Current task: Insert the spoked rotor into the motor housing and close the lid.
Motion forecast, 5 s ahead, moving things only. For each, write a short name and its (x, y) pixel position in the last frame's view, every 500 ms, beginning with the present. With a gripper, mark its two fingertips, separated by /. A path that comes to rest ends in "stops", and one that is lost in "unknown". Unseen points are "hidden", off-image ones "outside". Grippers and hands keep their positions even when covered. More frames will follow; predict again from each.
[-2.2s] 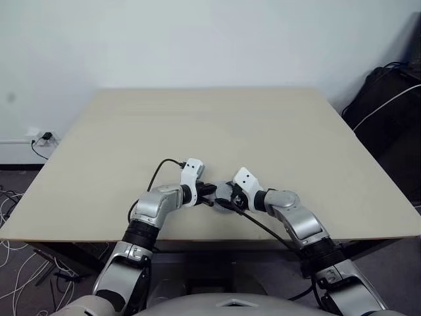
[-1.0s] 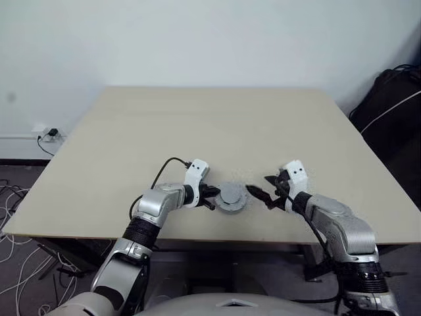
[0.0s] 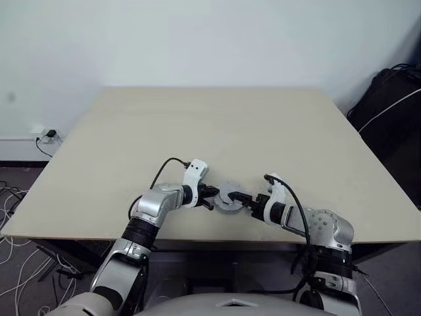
grey round motor housing with lid: (229, 197) (227, 197) (225, 197) (224, 197) (222, 199) (223, 195) (217, 185) (210, 184) (210, 185) (203, 192) (194, 202)
left gripper: (221, 206)/(220, 190) (219, 205)/(217, 190) (216, 205)/(214, 189) (216, 205)/(214, 189) (189, 168)/(164, 173) (183, 193)/(162, 204) (185, 197)/(178, 206) (187, 199)/(182, 207) (189, 196)/(187, 203) (191, 196)/(192, 203) (193, 194)/(193, 207)
right gripper: (228, 194)/(234, 202) (228, 195)/(233, 203) (228, 196)/(232, 204) (227, 196)/(231, 205) (226, 198)/(230, 207) (228, 194)/(231, 203) (223, 184)/(225, 194) (217, 184)/(220, 194) (216, 185)/(219, 195) (210, 191)/(214, 201) (205, 202)/(209, 211)

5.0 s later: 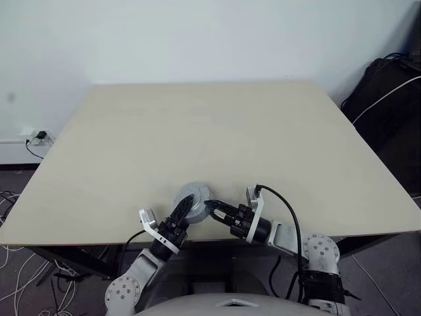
grey round motor housing with lid: (194, 202) (197, 201) (193, 201) (182, 189) (166, 161) (180, 157) (179, 164) (176, 169) (182, 169) stops
left gripper: (193, 194)/(193, 207) (193, 194)/(193, 207) (187, 194)/(187, 206) (176, 182)/(178, 194) (162, 154)/(163, 165) (177, 149)/(177, 161) (177, 155)/(171, 170) (167, 192)/(140, 196) (163, 191)/(135, 191) (169, 190)/(143, 188) (171, 190)/(145, 188)
right gripper: (205, 202)/(209, 211) (207, 198)/(210, 208) (209, 197)/(216, 206) (214, 193)/(220, 201) (212, 191)/(230, 187) (222, 191)/(244, 184) (224, 192)/(247, 185) (228, 189)/(251, 185) (243, 188)/(269, 186) (259, 191)/(287, 194) (258, 192)/(285, 194)

